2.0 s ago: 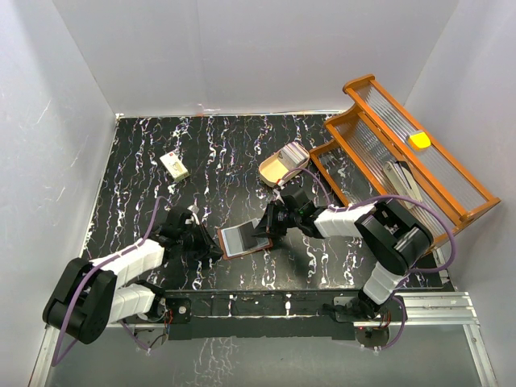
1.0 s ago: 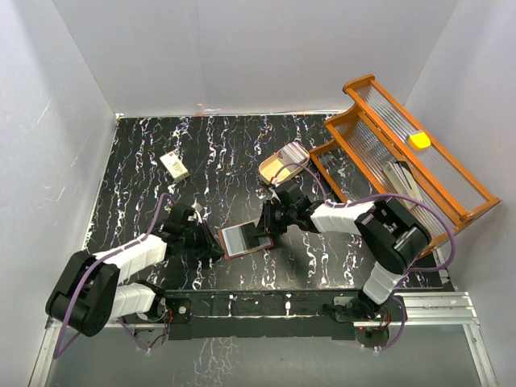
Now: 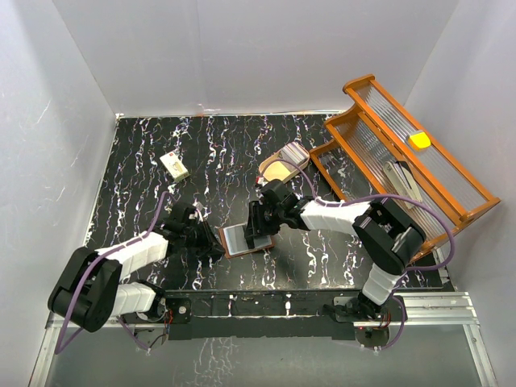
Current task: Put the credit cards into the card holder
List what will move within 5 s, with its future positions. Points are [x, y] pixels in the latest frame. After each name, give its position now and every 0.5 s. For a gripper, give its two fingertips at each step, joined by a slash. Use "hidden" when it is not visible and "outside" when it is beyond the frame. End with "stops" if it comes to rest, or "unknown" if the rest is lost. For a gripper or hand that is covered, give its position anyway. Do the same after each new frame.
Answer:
robot's left gripper: [223, 250]/[224, 250] [224, 247]/[225, 246] [217, 242]/[224, 238] [205, 228]/[225, 221] [204, 230]/[228, 224] [204, 228]/[228, 224] [203, 229]/[228, 225] [203, 229]/[228, 225] [204, 231]/[228, 226] [206, 233]/[228, 226] [221, 217]/[233, 210]
robot's right gripper: [246, 235]/[254, 235] [239, 238]/[246, 237] [241, 232]/[250, 229] [254, 181]/[268, 177] [276, 162]/[292, 155] [285, 157]/[301, 148] [291, 157]/[300, 151] [292, 154]/[296, 151] [291, 152]/[294, 151] [283, 158]/[285, 158] [266, 188]/[267, 188]

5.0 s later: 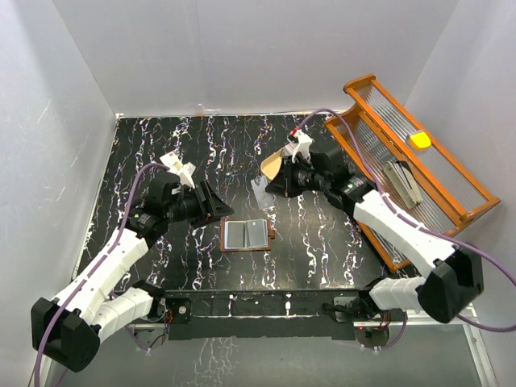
white credit card: [262, 193] [254, 199] [245, 207] [238, 223] [231, 239] [233, 239] [235, 237] stops
robot's left gripper: [221, 217]/[233, 210] [237, 204]/[240, 199] [240, 205]/[241, 205] [234, 221]/[234, 221] [226, 237]/[226, 237] [227, 233]/[228, 233] [229, 236]/[229, 235] stops
robot's right gripper: [266, 188]/[267, 188] [255, 198]/[256, 199] [253, 202]/[254, 203] [260, 213]/[267, 216] [264, 224]/[275, 227] [259, 226]/[272, 226] stops

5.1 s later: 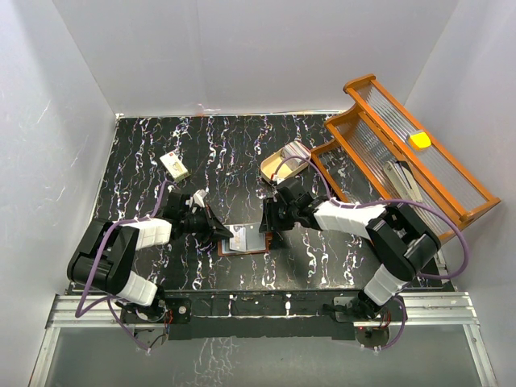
brown leather card holder: [244, 239] [242, 240] [242, 240] [242, 240] [241, 240] [241, 240] [240, 240] [238, 239] [235, 239] [232, 239] [230, 239]
robot's right gripper: [260, 230]/[269, 229] [259, 230]/[266, 229] [259, 229]/[265, 229] [259, 230]/[265, 229] [259, 230]/[264, 229] [258, 230]/[264, 229] [261, 227]/[268, 227] [259, 230]/[267, 229] [257, 239]/[263, 239] [252, 244]/[258, 243] [254, 239]/[261, 238]

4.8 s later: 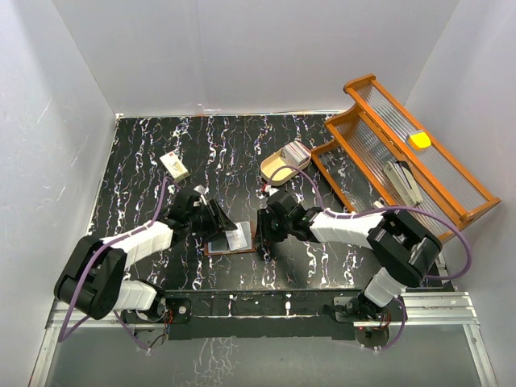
robot's left gripper: [226, 234]/[236, 227] [225, 234]/[236, 227] [231, 232]/[241, 224] [226, 230]/[237, 222] [229, 233]/[240, 225] [233, 230]/[243, 222] [229, 230]/[242, 221] [200, 235]/[219, 223] [203, 243]/[219, 230] [210, 235]/[220, 227] [216, 233]/[221, 227]
robot's right gripper: [254, 241]/[261, 240] [253, 233]/[261, 233] [250, 232]/[255, 232] [251, 232]/[256, 232] [250, 232]/[255, 231] [249, 229]/[253, 228] [253, 231]/[255, 231] [252, 233]/[254, 233] stops

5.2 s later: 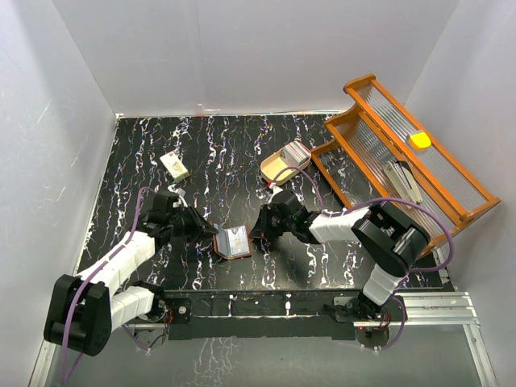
brown leather card holder: [232, 242] [232, 243] [225, 236] [223, 236] [221, 235] [218, 236] [216, 238] [214, 238] [212, 239] [215, 238] [219, 237]
white credit card: [238, 241] [240, 241] [231, 236] [231, 236] [230, 236] [228, 236] [227, 235] [225, 237] hidden hidden hidden
robot's left gripper: [215, 233]/[217, 231] [211, 236]/[212, 235] [207, 225]/[208, 225] [204, 225]/[204, 225] [203, 226]/[204, 225] [201, 226]/[201, 226] [199, 230]/[199, 230] [200, 230]/[201, 230] [202, 230]/[202, 230] [205, 229]/[206, 229] [214, 229]/[215, 228]
robot's right gripper: [250, 234]/[252, 235] [251, 233]/[259, 230] [248, 234]/[253, 224] [248, 241]/[249, 228] [241, 242]/[243, 229] [240, 236]/[241, 231] [233, 229]/[234, 225] [228, 230]/[230, 226] [222, 227]/[224, 225] stops

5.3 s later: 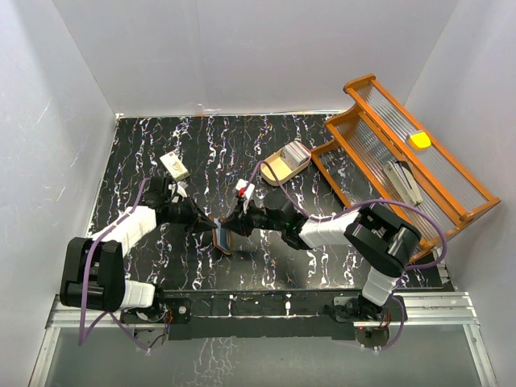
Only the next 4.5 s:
brown leather card holder: [222, 237] [221, 239] [220, 241] [222, 243] [222, 246] [221, 248] [223, 247] [226, 246] stops
robot's left gripper: [216, 227]/[217, 226] [214, 229]/[215, 229] [210, 228]/[211, 228] [216, 231]/[219, 227] [220, 235]/[223, 231] [217, 239]/[224, 231] [205, 243]/[215, 234] [211, 248]/[216, 244] stops
robot's right gripper: [221, 224]/[223, 222] [220, 225]/[222, 223] [224, 231]/[225, 229] [225, 233]/[226, 231] [230, 237]/[231, 235] [232, 241]/[236, 233] [236, 240]/[244, 235] [233, 236]/[243, 236] [230, 235]/[239, 234] [231, 237]/[236, 235]

